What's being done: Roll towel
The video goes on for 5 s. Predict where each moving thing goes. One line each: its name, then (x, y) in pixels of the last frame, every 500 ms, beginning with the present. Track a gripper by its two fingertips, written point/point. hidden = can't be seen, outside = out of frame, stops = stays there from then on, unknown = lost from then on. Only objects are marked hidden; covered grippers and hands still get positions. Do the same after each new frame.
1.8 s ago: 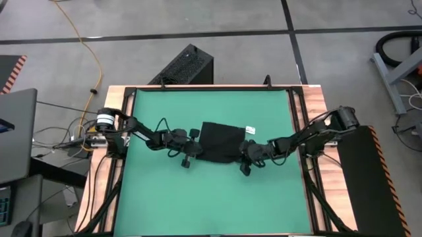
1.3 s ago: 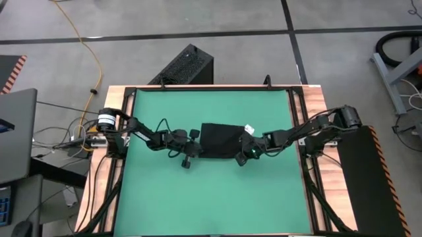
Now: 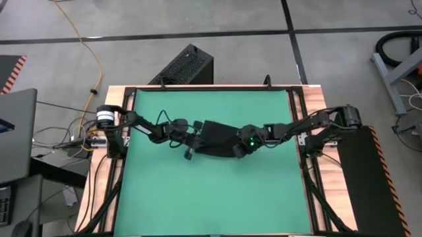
black towel with white tag: (220, 139) (221, 137) (223, 134) (222, 133) (221, 132) (219, 132) (216, 132) (215, 132) (213, 131) (213, 130) (217, 130)
robot's left gripper: (209, 143)/(209, 143) (210, 145)/(210, 145) (209, 147)/(209, 147) (209, 144)/(209, 144) (204, 138)/(204, 138) (207, 143)/(207, 143) (207, 141)/(207, 141) (206, 140)/(206, 140) (203, 136)/(203, 136) (203, 138)/(203, 138) (203, 140)/(203, 140)
robot's right gripper: (232, 155)/(232, 154) (235, 150)/(235, 150) (239, 144)/(240, 144) (239, 141)/(240, 141) (238, 140)/(239, 140) (234, 139)/(235, 139) (229, 141)/(229, 141) (229, 142)/(229, 142) (228, 141)/(229, 140) (225, 138)/(227, 136) (223, 138)/(224, 134)

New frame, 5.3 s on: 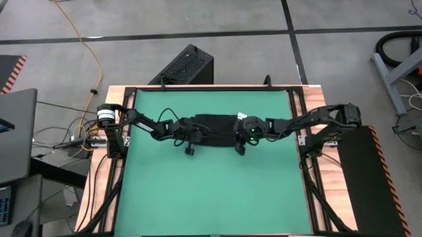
black towel with white tag: (216, 130) (216, 131) (210, 130) (212, 130) (216, 129) (215, 128) (213, 127) (212, 126) (213, 134) (212, 142) (207, 145)
robot's left gripper: (203, 139)/(203, 139) (202, 139)/(202, 139) (201, 141)/(201, 141) (204, 141)/(204, 141) (206, 137)/(206, 137) (203, 138)/(203, 138) (202, 139)/(202, 139) (201, 140)/(201, 140) (202, 145)/(202, 145) (202, 160)/(202, 160) (202, 162)/(202, 162)
robot's right gripper: (226, 140)/(227, 139) (228, 141)/(228, 141) (226, 141)/(226, 141) (227, 145)/(228, 144) (224, 143)/(224, 142) (229, 150)/(229, 143) (228, 149)/(229, 139) (231, 139)/(233, 130) (232, 142)/(233, 141) (229, 152)/(229, 152) (229, 145)/(229, 145)

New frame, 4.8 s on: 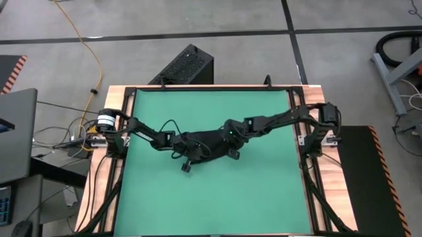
robot's left gripper: (202, 163)/(202, 163) (200, 160)/(200, 160) (197, 164)/(197, 164) (199, 160)/(199, 160) (200, 151)/(200, 151) (197, 149)/(197, 149) (194, 150)/(194, 150) (193, 149)/(193, 149) (193, 148)/(193, 148) (191, 149)/(191, 149) (189, 151)/(189, 151)
robot's right gripper: (227, 147)/(227, 146) (229, 148)/(229, 148) (229, 149)/(229, 149) (229, 149)/(230, 149) (229, 150)/(230, 149) (229, 150)/(230, 149) (228, 145)/(229, 141) (231, 142)/(231, 138) (228, 141)/(228, 138) (228, 144)/(228, 142) (230, 154)/(230, 152)

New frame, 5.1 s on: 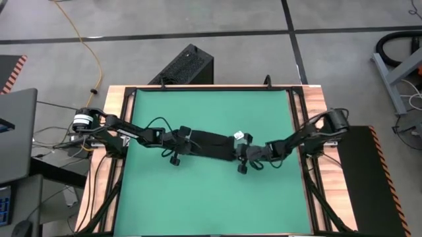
robot's left gripper: (189, 151)/(189, 151) (189, 151)/(189, 151) (189, 151)/(189, 151) (189, 151)/(189, 151) (189, 150)/(189, 150) (189, 153)/(189, 153) (189, 160)/(189, 160) (200, 148)/(200, 148) (204, 153)/(204, 153) (200, 158)/(200, 158) (197, 163)/(197, 163)
robot's right gripper: (229, 153)/(230, 151) (229, 161)/(229, 152) (223, 163)/(223, 151) (229, 157)/(230, 146) (231, 153)/(231, 149) (231, 157)/(231, 157) (230, 154)/(230, 153) (233, 156)/(233, 156) (232, 159)/(233, 158) (231, 151)/(232, 151) (234, 149)/(235, 149)

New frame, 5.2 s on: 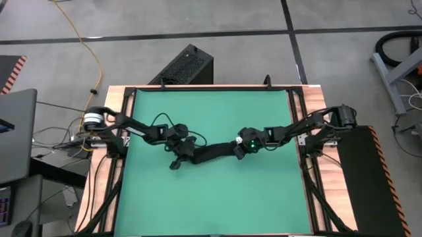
robot's left gripper: (196, 164)/(196, 164) (191, 150)/(191, 150) (200, 158)/(200, 158) (203, 154)/(203, 154) (202, 149)/(202, 149) (199, 148)/(199, 148) (199, 148)/(199, 148) (198, 148)/(198, 148) (202, 140)/(202, 140) stops
robot's right gripper: (235, 150)/(235, 150) (235, 152)/(235, 151) (235, 151)/(235, 151) (235, 151)/(235, 151) (233, 150)/(234, 150) (232, 142)/(235, 140) (230, 140)/(232, 136) (229, 140)/(229, 139) (231, 144)/(231, 143) stops

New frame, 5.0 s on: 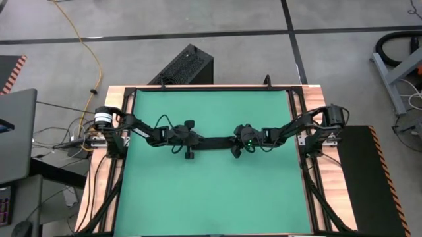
robot's left gripper: (203, 140)/(203, 140) (201, 141)/(201, 141) (201, 141)/(201, 141) (196, 134)/(196, 134) (182, 136)/(182, 136) (169, 132)/(169, 132) (166, 129)/(166, 129) (164, 127)/(164, 127) (166, 137)/(166, 137) (166, 144)/(166, 144) (166, 140)/(166, 140)
robot's right gripper: (230, 143)/(231, 143) (229, 139)/(230, 138) (233, 140)/(233, 140) (232, 140)/(232, 140) (234, 133)/(234, 132) (256, 129)/(256, 128) (260, 128)/(261, 127) (264, 131)/(265, 130) (266, 143)/(266, 143) (265, 142)/(265, 141) (265, 135)/(265, 133)

